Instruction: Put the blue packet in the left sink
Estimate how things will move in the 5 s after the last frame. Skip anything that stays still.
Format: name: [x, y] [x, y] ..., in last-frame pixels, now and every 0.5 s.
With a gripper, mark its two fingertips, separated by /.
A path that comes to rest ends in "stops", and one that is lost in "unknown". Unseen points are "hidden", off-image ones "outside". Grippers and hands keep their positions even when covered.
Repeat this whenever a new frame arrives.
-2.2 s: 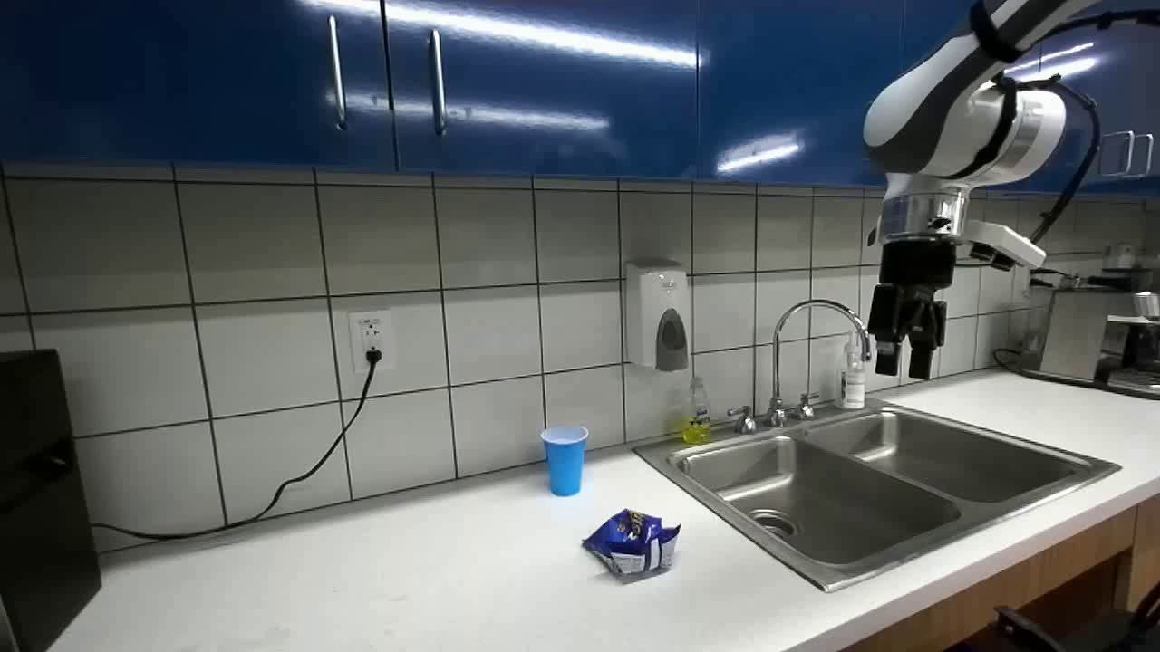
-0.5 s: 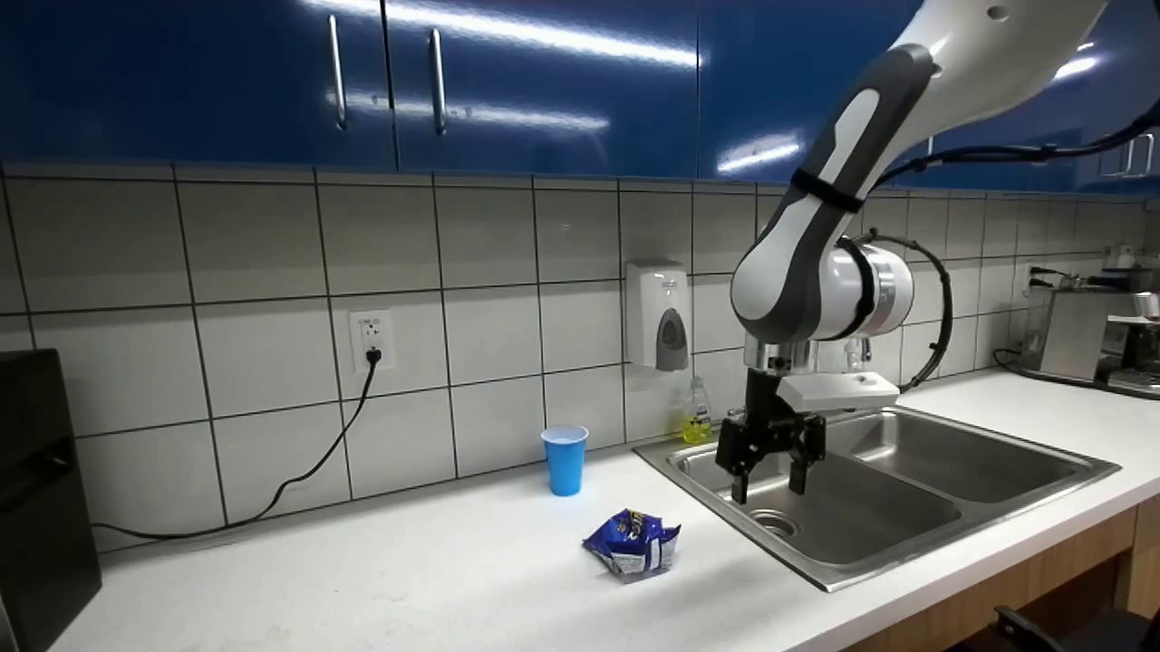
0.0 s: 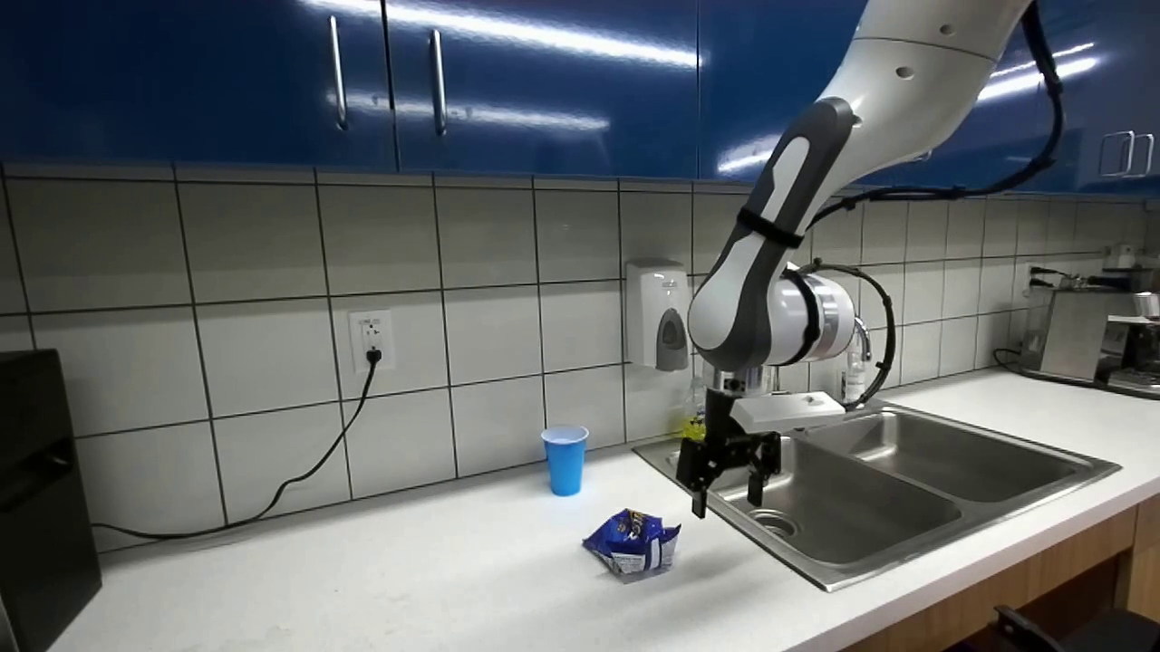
gripper: [751, 502]/[702, 515] [717, 499]/[669, 511] [703, 500]/[656, 513] [706, 495]/[660, 508] [703, 487]/[658, 501] [695, 496]/[651, 512] [680, 505]/[635, 522] [669, 510]/[623, 527] [665, 510]/[619, 526] [650, 519]/[630, 526] [640, 523]/[640, 523]

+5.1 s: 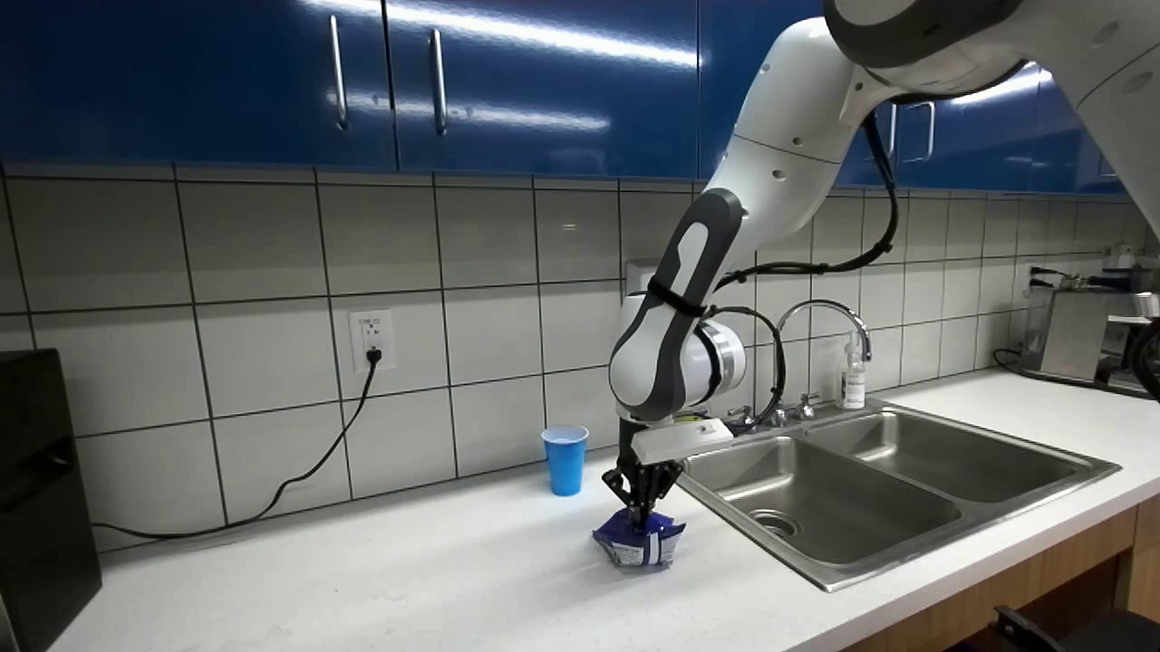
blue snack packet: [640, 538] [636, 515] [633, 488] [663, 462] [721, 438] [769, 431] [810, 432] [825, 463] [824, 496] [824, 524] [826, 537]
gripper: [641, 523]/[640, 523] [641, 519]/[641, 519] [635, 477]/[634, 477] [662, 451]/[662, 451] [719, 427]/[719, 427] [779, 413]/[779, 413] [812, 420]/[811, 420] [825, 452]/[825, 451] [823, 483]/[822, 483] [823, 514]/[822, 514] [825, 524]/[825, 524]

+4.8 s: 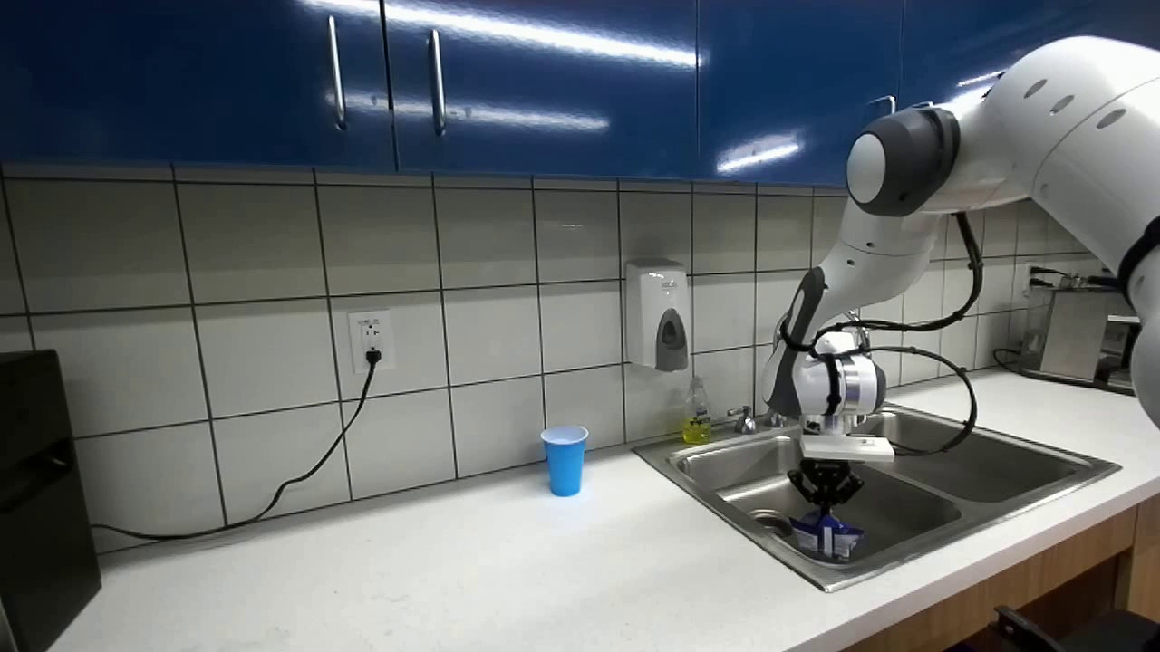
gripper: [825, 523]/[824, 523] [825, 527]/[824, 527] [827, 535]/[827, 535] [832, 532]/[814, 532] [826, 487]/[782, 487] [809, 448]/[763, 447] [791, 455]/[746, 459] [791, 464]/[749, 476] [811, 466]/[770, 481] stops

